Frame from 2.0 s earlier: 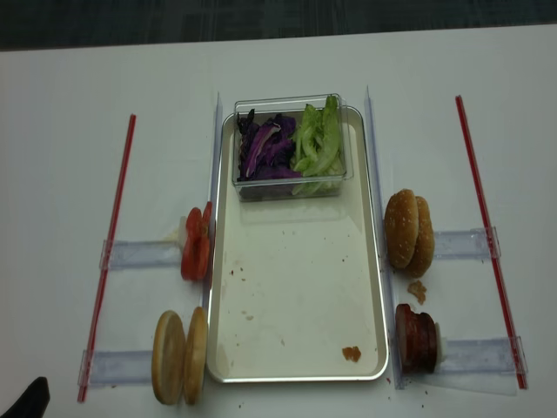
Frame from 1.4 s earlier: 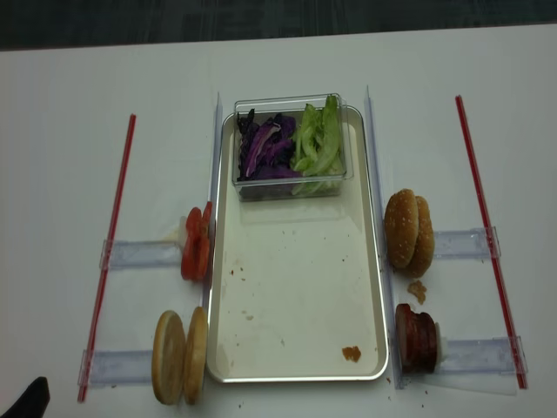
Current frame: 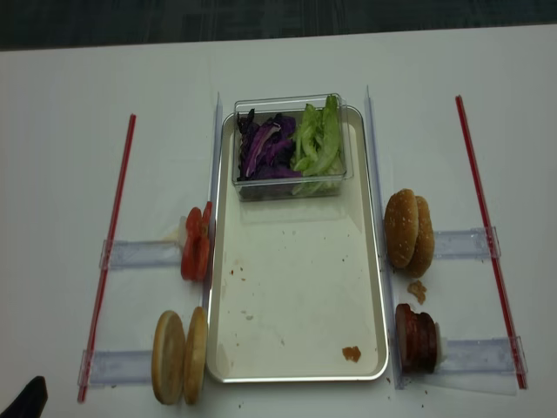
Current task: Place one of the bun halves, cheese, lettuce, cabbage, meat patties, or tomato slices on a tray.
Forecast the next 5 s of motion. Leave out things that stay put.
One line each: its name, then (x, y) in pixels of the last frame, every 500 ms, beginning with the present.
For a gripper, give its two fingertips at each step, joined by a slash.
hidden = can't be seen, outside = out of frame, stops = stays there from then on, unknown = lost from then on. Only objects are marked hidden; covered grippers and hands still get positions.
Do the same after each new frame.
black robot gripper: (38, 377)/(44, 379) (42, 378)/(49, 380) (47, 379)/(53, 381) (47, 360)/(56, 363) (48, 327)/(65, 331) (60, 315)/(82, 320) (76, 313)/(101, 319) (96, 314)/(124, 320) (142, 335)/(170, 339) (171, 349)/(199, 354) (177, 354)/(206, 360)

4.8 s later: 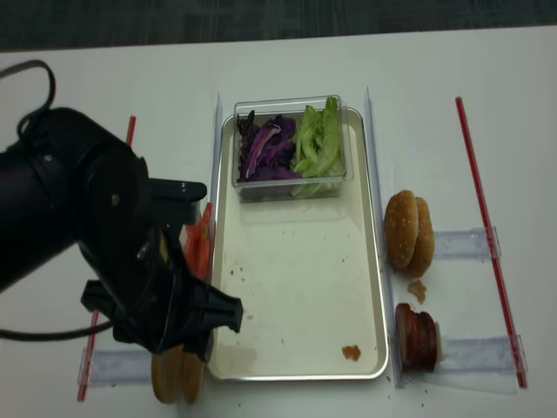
plain bottom bun half: (195, 355) (195, 355) (195, 355) (192, 356) (187, 358) (186, 357) (187, 354) (198, 346) (245, 325) (286, 308) (303, 289)
black robot gripper: (177, 354)/(205, 360) (179, 355)/(209, 362) (181, 357)/(212, 364) (180, 358)/(206, 365) (177, 359)/(195, 364) (175, 356)/(190, 361) (173, 351)/(188, 356) (182, 343)/(196, 348) (228, 323)/(244, 328) (269, 309)/(283, 313) (285, 293)/(299, 295)

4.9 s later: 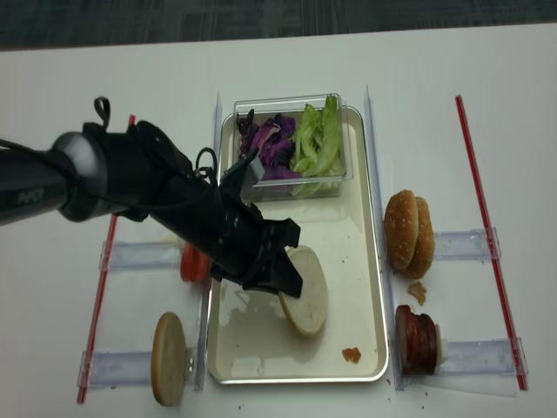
black robot gripper: (285, 293)/(299, 296) (284, 288)/(298, 289) (283, 286)/(297, 287) (282, 287)/(297, 286) (283, 293)/(299, 284) (282, 295)/(299, 285) (279, 299)/(296, 288) (274, 294)/(292, 283) (261, 289)/(282, 281) (245, 273)/(269, 270) (226, 239)/(251, 239)

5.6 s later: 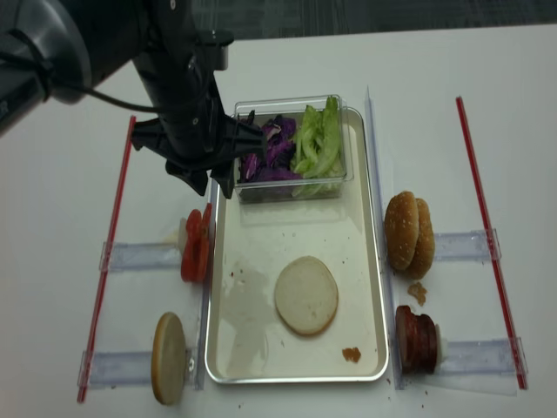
black robot gripper: (202, 195)/(229, 198) (143, 185)/(171, 186) (112, 184)/(140, 183) (75, 209)/(106, 208) (24, 278)/(53, 280) (0, 345)/(13, 348) (5, 376)/(16, 377) (15, 390)/(23, 391) (26, 379)/(33, 381) stops

